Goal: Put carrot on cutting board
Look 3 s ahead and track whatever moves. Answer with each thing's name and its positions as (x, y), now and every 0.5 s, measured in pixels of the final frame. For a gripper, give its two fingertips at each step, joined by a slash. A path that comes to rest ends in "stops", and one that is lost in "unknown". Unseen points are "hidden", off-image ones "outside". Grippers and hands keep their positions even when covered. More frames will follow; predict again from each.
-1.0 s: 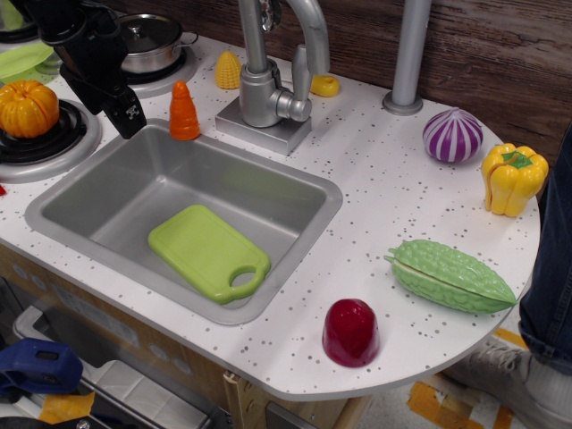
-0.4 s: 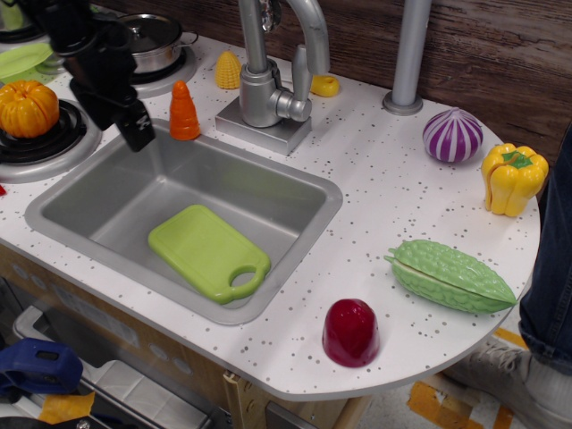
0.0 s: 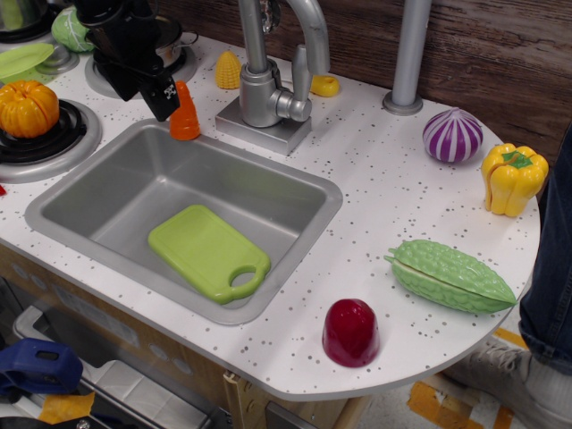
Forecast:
orange toy carrot: (183, 114) (183, 114) (183, 114) (185, 113) (185, 110) (180, 137) (177, 163)
black robot gripper: (164, 118)/(127, 97) (180, 110)/(143, 91) (194, 123)/(159, 106) (197, 127)/(174, 115) (197, 122)/(174, 112) (192, 148)/(169, 139) (189, 174)/(166, 164)

